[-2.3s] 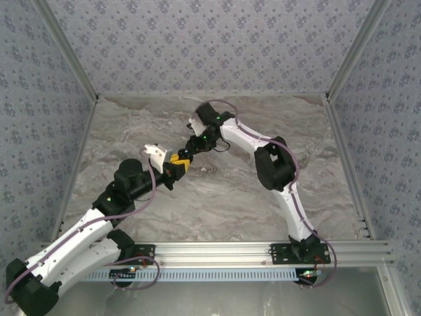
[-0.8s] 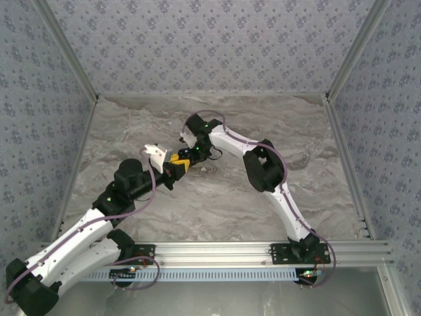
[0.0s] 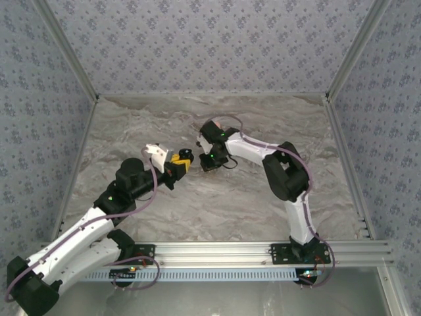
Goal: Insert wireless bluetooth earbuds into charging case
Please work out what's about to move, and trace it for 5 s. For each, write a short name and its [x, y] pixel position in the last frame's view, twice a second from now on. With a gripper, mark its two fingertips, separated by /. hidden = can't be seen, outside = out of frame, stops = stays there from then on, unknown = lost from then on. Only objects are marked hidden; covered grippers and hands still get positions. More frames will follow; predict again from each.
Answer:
black round charging case: [186, 155] [187, 154] [188, 154] [189, 155] [189, 155] [189, 155] [189, 155] [189, 155] [189, 155] [193, 156] [197, 157]
robot's left gripper: [184, 157]/[187, 159] [186, 156]/[189, 158] [187, 156]/[190, 158] [187, 156]/[190, 158] [187, 156]/[190, 158] [187, 156]/[190, 158] [187, 156]/[190, 158] [187, 156]/[190, 158] [187, 156]/[190, 158] [188, 156]/[191, 158] [195, 158]/[198, 160]
robot's right gripper: [208, 163]/[210, 162] [232, 169]/[233, 169] [238, 175]/[239, 175] [239, 178]/[242, 177] [237, 177]/[246, 175] [233, 170]/[241, 169] [234, 172]/[241, 171] [236, 173]/[241, 172] [236, 173]/[241, 172] [236, 173]/[241, 172] [233, 166]/[237, 166]

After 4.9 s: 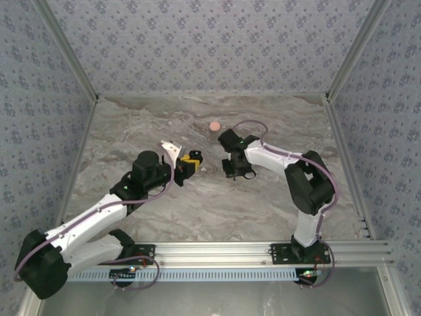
black round charging case: [196, 157] [200, 157] [202, 159] [205, 160] [207, 159] [209, 158] [208, 155] stops
robot's left gripper: [194, 158]/[197, 160] [198, 158]/[201, 159] [201, 160]/[203, 162] [204, 160]/[207, 162] [207, 159]/[209, 162] [208, 159]/[211, 161] [209, 155]/[211, 157] stops
robot's right gripper: [234, 169]/[238, 168] [231, 160]/[235, 159] [226, 150]/[231, 150] [216, 138]/[220, 137] [210, 139]/[215, 138] [209, 140]/[213, 138] stops

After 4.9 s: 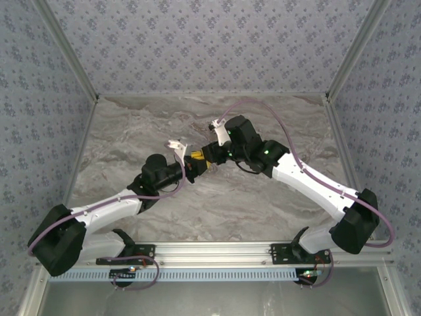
black round charging case: [207, 153] [207, 155] [210, 157] [214, 161] [216, 161] [215, 160] [213, 158] [211, 153] [210, 151] [212, 150] [215, 147]
robot's left gripper: [207, 154]/[210, 156] [207, 155]/[209, 157] [209, 157]/[211, 160] [213, 162]/[215, 166] [214, 161]/[216, 165] [213, 160]/[216, 163] [212, 156]/[215, 159] [209, 151]/[213, 152] [205, 155]/[209, 155] [211, 151]/[215, 151] [214, 147]/[218, 147]
robot's right gripper: [207, 142]/[212, 140] [211, 139]/[218, 136] [229, 140]/[235, 139] [222, 144]/[225, 143] [218, 145]/[221, 145] [218, 145]/[220, 145] [224, 143]/[228, 142] [240, 145]/[245, 144] [243, 148]/[249, 148] [244, 150]/[250, 150] [245, 152]/[251, 151]

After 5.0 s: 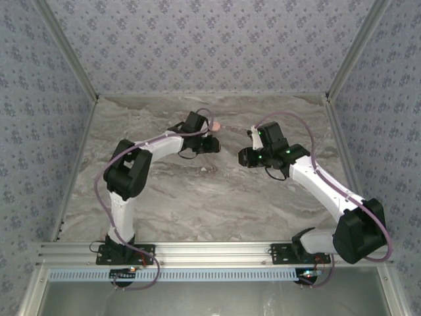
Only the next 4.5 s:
robot's left gripper: [214, 147]/[218, 147] [214, 149]/[219, 148] [206, 149]/[218, 148] [188, 139]/[201, 141] [160, 144]/[177, 147] [130, 151]/[152, 151] [125, 156]/[147, 156] [127, 150]/[148, 151] [124, 154]/[146, 154] [120, 149]/[142, 148]
robot's right gripper: [245, 152]/[251, 151] [245, 152]/[251, 151] [246, 151]/[255, 150] [261, 148]/[274, 148] [285, 148]/[302, 151] [296, 151]/[314, 155] [293, 152]/[311, 155] [293, 147]/[311, 149] [289, 150]/[307, 151] [286, 149]/[309, 151]

